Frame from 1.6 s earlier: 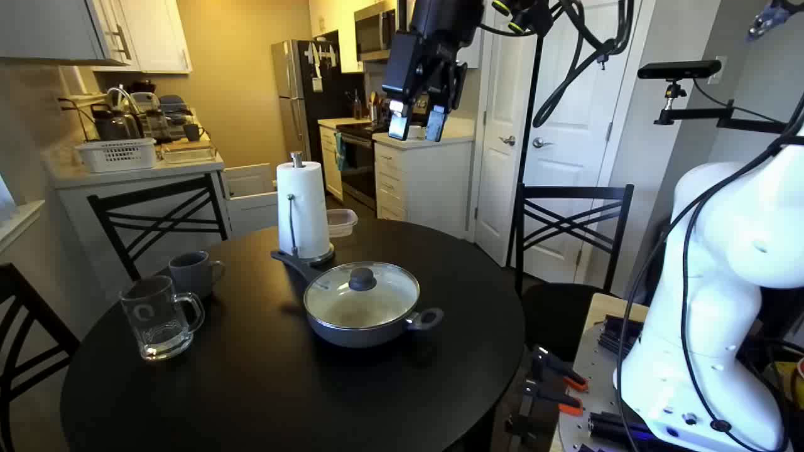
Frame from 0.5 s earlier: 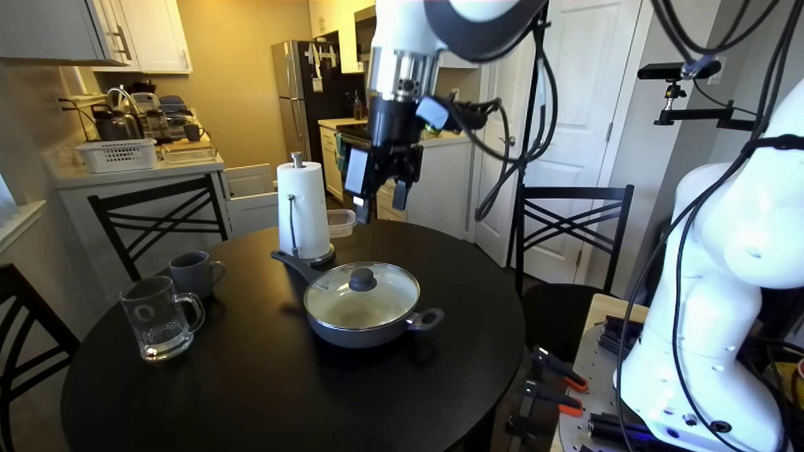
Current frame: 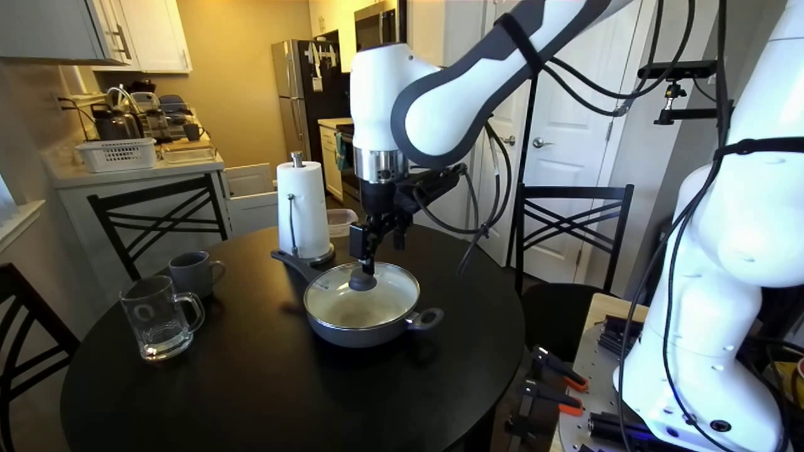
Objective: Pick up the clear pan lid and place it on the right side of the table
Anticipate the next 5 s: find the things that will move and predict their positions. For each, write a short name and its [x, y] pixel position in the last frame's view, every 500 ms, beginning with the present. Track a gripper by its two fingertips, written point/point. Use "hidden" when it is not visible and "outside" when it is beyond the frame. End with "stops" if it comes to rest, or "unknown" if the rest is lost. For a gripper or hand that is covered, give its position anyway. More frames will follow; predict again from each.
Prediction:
gripper: [398, 250]/[370, 271] [386, 260]/[355, 279] [386, 259]/[355, 274] [385, 267]/[352, 279] [385, 270]/[352, 280] [381, 276]/[347, 288] [375, 275]/[341, 287] [373, 277]/[346, 286] [370, 277]/[350, 283] [370, 271]/[350, 277] [371, 225]/[350, 228]

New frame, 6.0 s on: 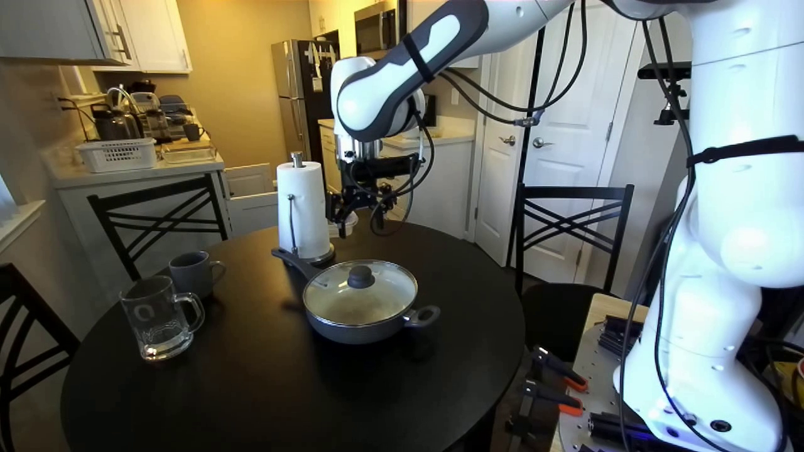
clear glass pan lid: [361, 291] [361, 291] [361, 291] [360, 291] [358, 291] [358, 291] [358, 291] [359, 285] [367, 270] [385, 252] [415, 249]
gripper: [379, 228]/[345, 237] [383, 267]/[350, 280] [381, 267]/[348, 278] [378, 276]/[349, 287] [372, 277]/[352, 284] [379, 272]/[347, 282] [372, 273]/[349, 279] [370, 273]/[349, 279] [373, 247]/[352, 251] [391, 235]/[371, 238] [431, 230]/[412, 233]

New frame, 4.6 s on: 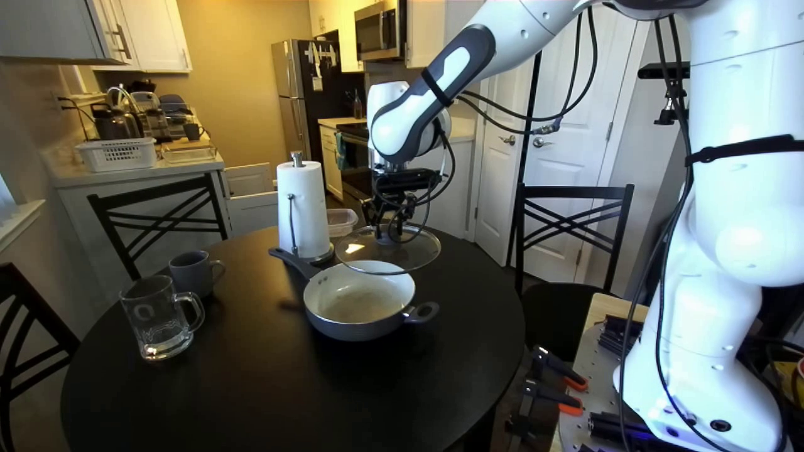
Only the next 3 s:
clear glass pan lid: [388, 249] [421, 249] [455, 250] [453, 270] [448, 271] [448, 284] [448, 284]
gripper: [398, 234]/[379, 238] [438, 230]/[420, 232] [463, 237]/[445, 241] [460, 257]/[442, 262] [453, 258]/[435, 264] [454, 259]/[432, 266] [455, 255]/[426, 265]

